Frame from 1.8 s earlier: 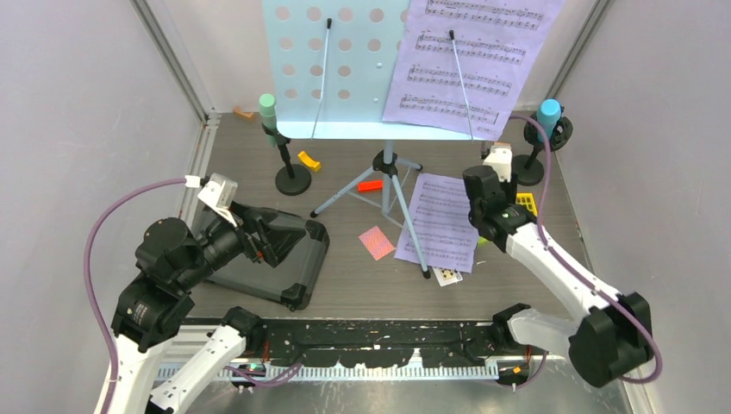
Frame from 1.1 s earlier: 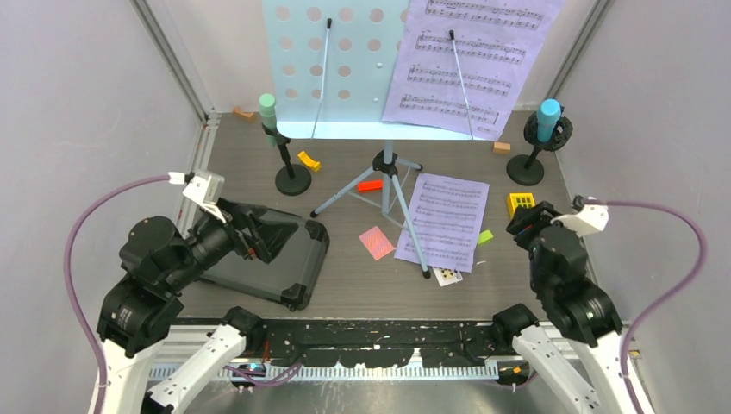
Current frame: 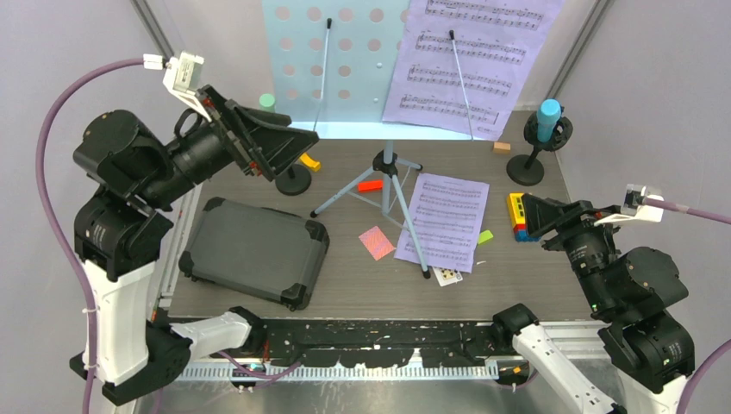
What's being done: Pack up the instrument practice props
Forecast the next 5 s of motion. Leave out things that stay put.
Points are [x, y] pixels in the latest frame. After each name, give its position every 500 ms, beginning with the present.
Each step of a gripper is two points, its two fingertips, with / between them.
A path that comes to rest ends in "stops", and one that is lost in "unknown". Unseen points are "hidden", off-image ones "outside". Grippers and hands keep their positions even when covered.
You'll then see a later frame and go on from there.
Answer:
robot's left gripper: [292, 118]/[318, 132] [379, 154]/[408, 186] [422, 124]/[463, 152] [432, 91]/[478, 112] [442, 87]/[483, 100] [448, 79]/[478, 85] [460, 80]/[478, 82] [466, 77]/[471, 77] stops
robot's right gripper: [525, 192]/[545, 195] [524, 193]/[545, 196] [517, 159]/[542, 159] [522, 98]/[550, 102] [560, 83]/[589, 89] [580, 99]/[610, 104] [583, 107]/[612, 112] [554, 99]/[584, 101] [506, 60]/[540, 61] [521, 41]/[554, 45] [533, 50]/[553, 55]

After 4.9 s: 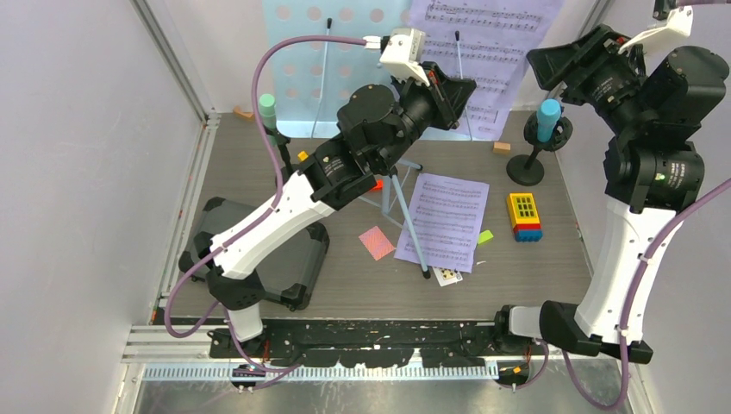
robot's right gripper: [532, 52]/[556, 59] [532, 41]/[548, 40] [536, 39]/[553, 39] [525, 39]/[539, 39] [522, 43]/[535, 40] [522, 51]/[537, 47] [520, 60]/[535, 53] [518, 60]/[528, 54] [514, 56]/[520, 52] [509, 57]/[511, 54] [510, 54]/[510, 54]

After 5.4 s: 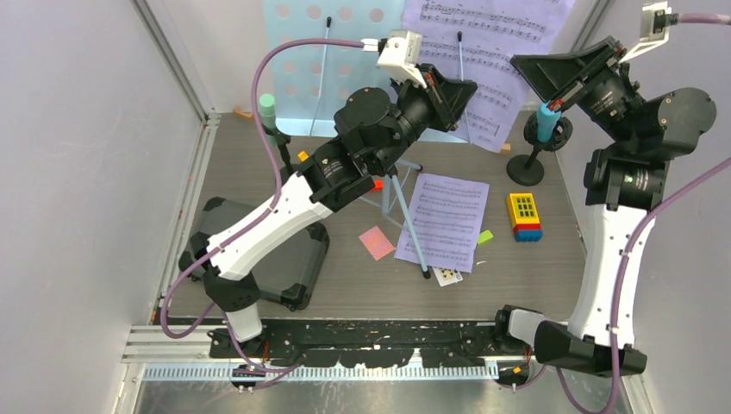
purple sheet of music: [473, 63] [512, 63] [586, 73] [628, 103] [625, 129] [561, 142] [496, 177] [473, 193] [455, 206] [443, 213] [440, 216]
robot's left gripper: [471, 82]/[473, 82] [472, 83]/[473, 84] [468, 84]/[470, 84] [459, 88]/[480, 91] [439, 99]/[479, 106] [409, 126]/[444, 142] [339, 198]/[362, 222] [285, 244]/[307, 255] [290, 252]/[315, 260] [299, 255]/[327, 263] [296, 257]/[325, 262]
robot's right gripper: [517, 57]/[517, 57] [547, 70]/[547, 70] [601, 104]/[601, 104] [647, 138]/[648, 138] [619, 144]/[620, 144] [560, 154]/[561, 155] [507, 176]/[508, 176] [485, 191]/[485, 191] [468, 199]/[469, 200] [465, 203]/[466, 203] [469, 204]/[477, 206]

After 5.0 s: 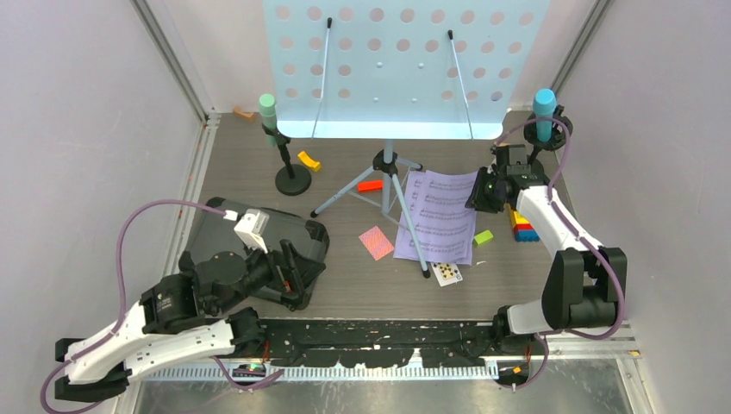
robot's left gripper: [297, 256]/[325, 263] [295, 258]/[325, 261] [296, 258]/[328, 261] [306, 265]/[337, 266] [318, 266]/[350, 267] [320, 267]/[351, 268] [318, 247]/[351, 251] [314, 232]/[346, 230] [328, 232]/[353, 228] [336, 216]/[360, 211] [348, 200]/[369, 196]
robot's right gripper: [467, 205]/[475, 208] [479, 194]/[501, 201] [494, 190]/[525, 201] [504, 188]/[535, 201] [507, 190]/[538, 203] [507, 192]/[539, 206] [508, 192]/[540, 205] [480, 196]/[509, 201] [446, 208]/[458, 215] [420, 216]/[434, 222] [408, 220]/[423, 225]

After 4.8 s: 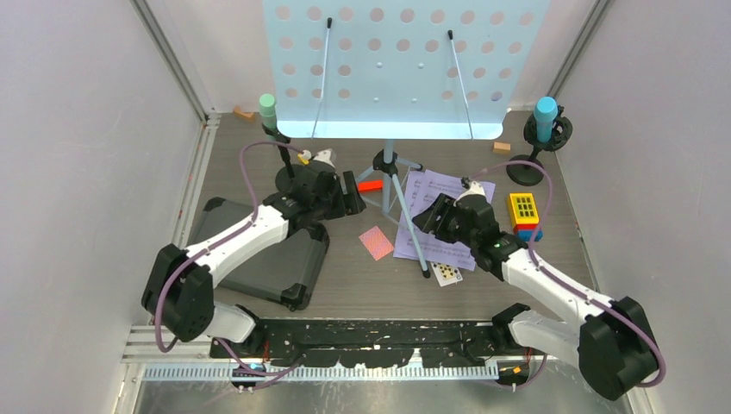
light blue music stand: [397, 105] [396, 98] [393, 97] [392, 97] [389, 95] stops
robot's left gripper: [339, 209]/[363, 205] [356, 192]/[376, 188] [358, 191]/[376, 188] [346, 201]/[366, 198] [330, 185]/[349, 181] [342, 178]/[359, 174] [347, 177]/[363, 174] [329, 185]/[351, 182] [344, 173]/[375, 179] [357, 159]/[386, 163] [367, 154]/[387, 159]
robot's right gripper: [414, 220]/[429, 225] [396, 226]/[412, 229] [380, 232]/[398, 233] [396, 215]/[415, 217] [404, 197]/[424, 202] [382, 208]/[401, 211] [352, 226]/[373, 225] [392, 210]/[414, 212] [415, 216]/[436, 220] [425, 220]/[446, 224] [430, 223]/[452, 226]

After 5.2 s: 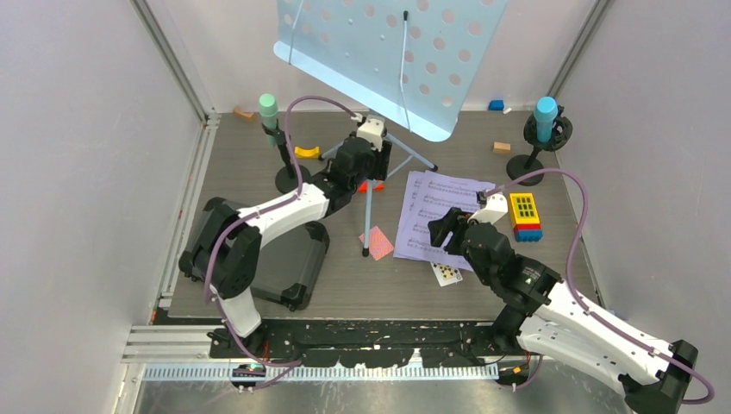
purple sheet of music: [444, 221] [441, 230] [430, 241] [419, 250] [412, 256] [412, 256] [412, 256] [412, 256] [412, 256] [412, 256] [405, 258]
purple sheet of music: [437, 218] [435, 227] [426, 239] [417, 248] [411, 254] [411, 254] [411, 254] [411, 254] [411, 254] [411, 254] [404, 256]
light blue music stand: [385, 91] [376, 93] [377, 94] [375, 97] stops
robot's left gripper: [369, 154]/[386, 159] [367, 148]/[375, 152] [376, 144]/[381, 150] [380, 147]/[384, 153] [379, 151]/[386, 162] [359, 141]/[380, 158] [359, 168]/[390, 176] [379, 168]/[414, 170] [379, 147]/[414, 143] [377, 143]/[410, 138] [373, 140]/[396, 134]
robot's right gripper: [431, 223]/[453, 226] [432, 224]/[454, 227] [439, 227]/[461, 230] [441, 227]/[464, 231] [445, 229]/[468, 232] [447, 230]/[469, 233] [449, 231]/[472, 235] [457, 233]/[480, 237] [462, 236]/[485, 240] [466, 237]/[488, 241] [468, 238]/[491, 242]

